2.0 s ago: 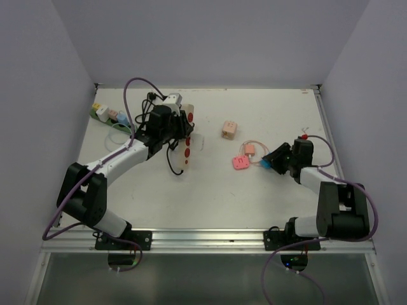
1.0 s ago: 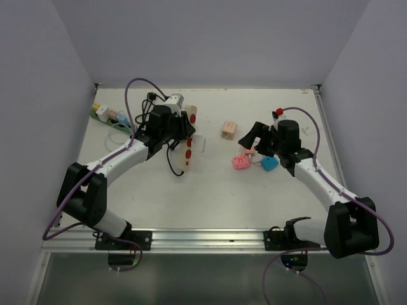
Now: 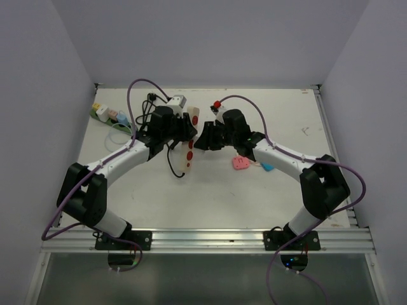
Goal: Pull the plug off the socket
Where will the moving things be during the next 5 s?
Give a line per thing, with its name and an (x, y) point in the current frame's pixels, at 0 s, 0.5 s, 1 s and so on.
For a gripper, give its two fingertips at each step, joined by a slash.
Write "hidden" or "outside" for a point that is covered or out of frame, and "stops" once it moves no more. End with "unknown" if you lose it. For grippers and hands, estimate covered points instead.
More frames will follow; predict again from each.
beige power strip with red sockets: (189, 140) (190, 141) (190, 144) (173, 142) (175, 143) (182, 148) (190, 145) (206, 128) (217, 119) (219, 121) (219, 121)
small white plug: (201, 146) (202, 147) (206, 151) (217, 155) (251, 151) (268, 150) (272, 147) stops
robot's left gripper: (191, 131)/(197, 132) (190, 132)/(196, 133) (192, 134)/(198, 134) (168, 133)/(174, 134) (176, 134)/(182, 135) (183, 140)/(189, 141) (191, 138)/(196, 139) (208, 119)/(213, 120) (219, 110)/(224, 110) (204, 110)/(219, 110) (149, 75)/(170, 70)
robot's right gripper: (195, 145)/(199, 145) (198, 147)/(201, 147) (202, 150)/(204, 149) (210, 152)/(213, 152) (253, 147)/(256, 148) (270, 143)/(271, 145) (270, 141)/(274, 151) (271, 137)/(282, 152) (259, 141)/(272, 151) (257, 145)/(271, 154) (256, 147)/(270, 155)

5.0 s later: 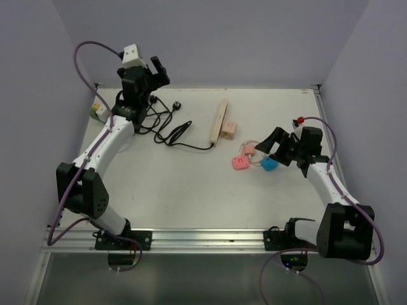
green power strip: (113, 122) (113, 122) (113, 122) (113, 122) (115, 134) (135, 156) (141, 153) stops
yellow plug: (97, 107) hidden hidden (95, 108) hidden (125, 133) (127, 137) (128, 137) (128, 137) hidden hidden
large white charger plug: (103, 113) hidden hidden hidden hidden hidden (132, 144) hidden hidden hidden hidden
light blue plug with cable: hidden (123, 119) hidden hidden hidden hidden hidden hidden hidden (151, 158) (152, 158)
robot's left gripper: (143, 76)/(164, 70) (107, 113)/(124, 101) (108, 121)/(122, 110) (115, 129)/(126, 121) (120, 141)/(129, 136) (140, 168)/(151, 165) (166, 170)/(186, 168) (157, 158)/(178, 156) (142, 158)/(162, 153) (140, 154)/(160, 149) (135, 153)/(155, 148)
robot's right gripper: (256, 147)/(270, 155) (254, 148)/(268, 156) (254, 149)/(267, 157) (253, 151)/(266, 159) (253, 150)/(266, 158) (252, 150)/(265, 158) (244, 154)/(258, 160) (207, 156)/(221, 153) (181, 160)/(189, 157) (168, 165)/(171, 163) (171, 165)/(171, 165)

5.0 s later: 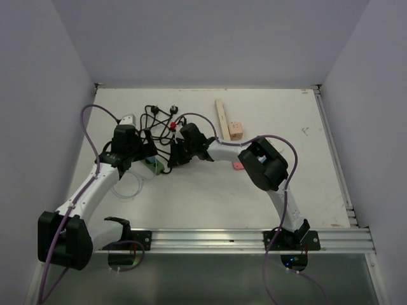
green power strip: (141, 154) (163, 160) (173, 162) stops
yellow plug: hidden hidden (155, 151) (155, 151) (155, 151) (155, 151) (155, 147) (159, 142) (163, 142) stops
large white charger plug: hidden (162, 155) (163, 155) (163, 155) (163, 155) (163, 155) (163, 152) (167, 149) (170, 149) stops
light blue plug with cable: (151, 158) (175, 156) (185, 156) (186, 156) (186, 156) (186, 156) hidden hidden hidden hidden hidden
robot's left gripper: (135, 153)/(155, 148) (133, 153)/(153, 147) (133, 154)/(153, 147) (134, 156)/(153, 149) (134, 155)/(152, 147) (134, 155)/(153, 147) (136, 157)/(153, 148) (137, 158)/(152, 147) (146, 158)/(156, 145) (151, 149)/(155, 143) (150, 145)/(153, 141)
robot's right gripper: (170, 165)/(170, 165) (204, 158)/(205, 158) (213, 156)/(219, 154) (193, 151)/(205, 141) (182, 155)/(194, 143) (184, 165)/(194, 152) (186, 167)/(190, 161) (184, 171)/(190, 165) (183, 173)/(190, 168) (182, 173)/(189, 169) (180, 173)/(192, 166)

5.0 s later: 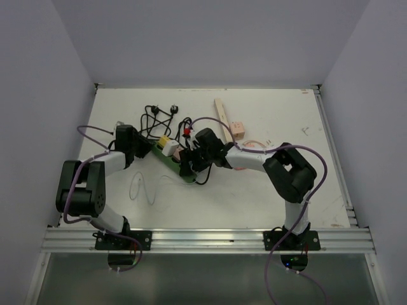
yellow plug: (164, 142) (169, 139) (179, 140) (178, 141) (179, 140) (178, 141) (178, 142) (177, 142) (177, 142) (177, 141) (177, 138)
large white charger plug: (170, 148) (174, 147) (181, 149) stops
dusty pink plug: (179, 154) (181, 156) (186, 160) stops
light blue plug with cable: hidden (187, 167) (189, 172) (188, 173) stops
robot's left gripper: (151, 147)/(154, 142) (155, 140)/(159, 137) (165, 135)/(169, 133) (164, 136)/(169, 134) (165, 135)/(170, 133) (165, 136)/(169, 134) (163, 137)/(173, 134) (163, 137)/(174, 133) (166, 138)/(171, 136) (165, 136)/(170, 135) (164, 135)/(169, 134)
robot's right gripper: (180, 174)/(192, 168) (184, 157)/(197, 150) (174, 136)/(184, 135) (176, 139)/(184, 139) (180, 139)/(189, 138) (177, 143)/(182, 142) (177, 144)/(181, 143) (176, 144)/(180, 143) stops

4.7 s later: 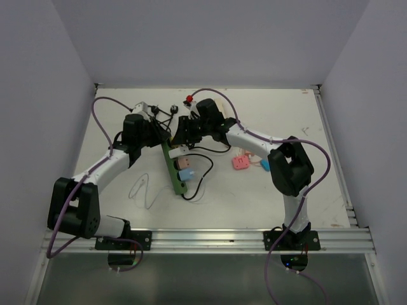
green power strip: (173, 163) (173, 160) (173, 152) (175, 137) (175, 131) (161, 125) (144, 121) (152, 128) (160, 132) (165, 135) (170, 137)
yellow plug: (176, 140) (177, 137) (180, 129) (185, 114) (188, 110) (194, 108) (219, 122) (246, 151) (254, 162) (258, 166) (258, 166)
large white charger plug: (179, 152) (179, 149) (181, 141) (184, 128) (184, 124) (171, 118) (154, 115) (162, 122) (169, 127) (173, 130) (178, 132)
dusty pink plug: (183, 163) (183, 161) (184, 153) (187, 141) (187, 136) (173, 130) (155, 125) (164, 132) (172, 137) (176, 140) (180, 143)
light blue plug with cable: (186, 175) (185, 172) (185, 165) (187, 153) (186, 148) (173, 141) (156, 133) (165, 141) (173, 146) (178, 149) (182, 151)
robot's left gripper: (165, 136)/(170, 134) (164, 135)/(169, 133) (164, 122)/(169, 121) (168, 101)/(175, 101) (171, 95)/(177, 96) (144, 92)/(151, 91) (134, 94)/(141, 93) (146, 105)/(153, 104) (152, 108)/(158, 107) (158, 111)/(164, 111) (162, 113)/(168, 113)
robot's right gripper: (172, 144)/(178, 143) (174, 143)/(179, 143) (176, 133)/(181, 133) (183, 116)/(188, 115) (186, 112)/(191, 111) (197, 110)/(201, 109) (211, 122)/(215, 122) (244, 155)/(248, 157) (249, 158)/(255, 164) (241, 146)/(256, 151) (193, 135)/(208, 127)

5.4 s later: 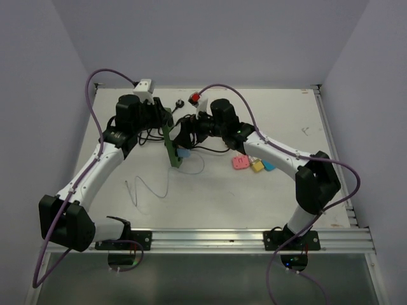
green power strip: (172, 138) (171, 139) (172, 139) (172, 140) (174, 137) (177, 133) (180, 129) (162, 124) (137, 119) (146, 125) (157, 131)
large white charger plug: (179, 133) (178, 133) (178, 133) (178, 134) (180, 132) (183, 129) (187, 126) (197, 128) (211, 135) hidden hidden
dusty pink plug: (182, 144) (182, 145) (182, 146) (182, 146) (184, 144) (187, 141) (190, 137) (171, 128) (146, 119) (156, 125) (168, 134)
light blue plug with cable: (183, 152) (183, 154) (182, 154) (182, 154) (185, 153) (188, 149) (191, 146) (172, 138) (145, 131) (156, 137) (167, 144)
robot's left gripper: (165, 113)/(170, 114) (165, 114)/(171, 114) (162, 117)/(178, 119) (165, 125)/(176, 125) (166, 124)/(172, 125) (167, 116)/(174, 117) (171, 109)/(178, 111) (177, 103)/(184, 105) (130, 98)/(138, 98) (145, 106)/(153, 106) (154, 112)/(161, 112)
robot's right gripper: (175, 141)/(188, 130) (177, 141)/(185, 134) (177, 141)/(185, 134) (176, 142)/(184, 135) (177, 142)/(185, 135) (180, 138)/(189, 130) (186, 133)/(195, 125) (193, 129)/(201, 120) (210, 140)/(219, 131) (228, 164)/(239, 159) (222, 168)/(233, 163)

